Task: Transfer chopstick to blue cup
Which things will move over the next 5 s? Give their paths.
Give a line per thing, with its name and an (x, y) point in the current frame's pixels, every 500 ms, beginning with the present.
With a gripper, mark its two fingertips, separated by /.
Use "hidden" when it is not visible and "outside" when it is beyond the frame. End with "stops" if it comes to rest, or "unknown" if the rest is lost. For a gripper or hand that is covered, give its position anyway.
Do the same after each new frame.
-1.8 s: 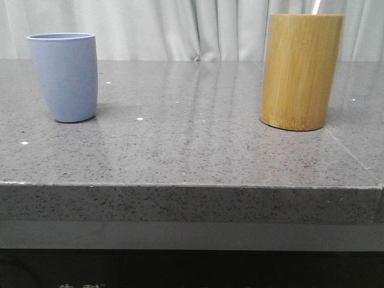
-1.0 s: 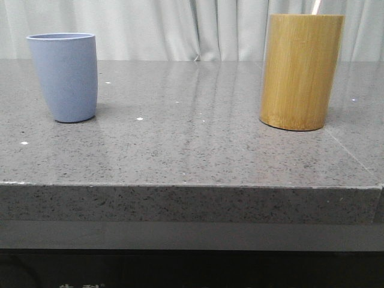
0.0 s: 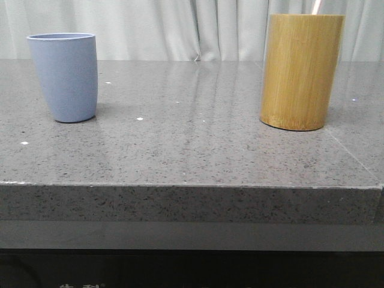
blue cup: (67, 78) (67, 78) (67, 78) (67, 78) (67, 78) (67, 78) (67, 78) (67, 78) (75, 73) (110, 54) (144, 35)
black gripper: outside outside outside outside outside outside outside outside (82, 50)/(131, 55) (123, 35)/(155, 39) (164, 20)/(180, 22)

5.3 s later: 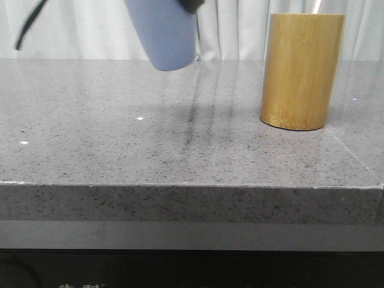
blue cup: (163, 24) (188, 62) (200, 78) (202, 80) stops
black gripper: (187, 11)/(193, 13) (213, 56)/(220, 59) (221, 64)/(228, 66) (208, 44)/(242, 49) outside outside outside outside outside outside outside

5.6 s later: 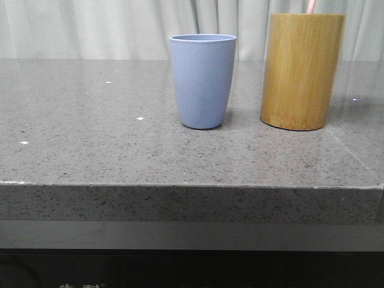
pink chopstick: (311, 8) hidden hidden hidden (195, 19) (192, 22) (189, 24) stops

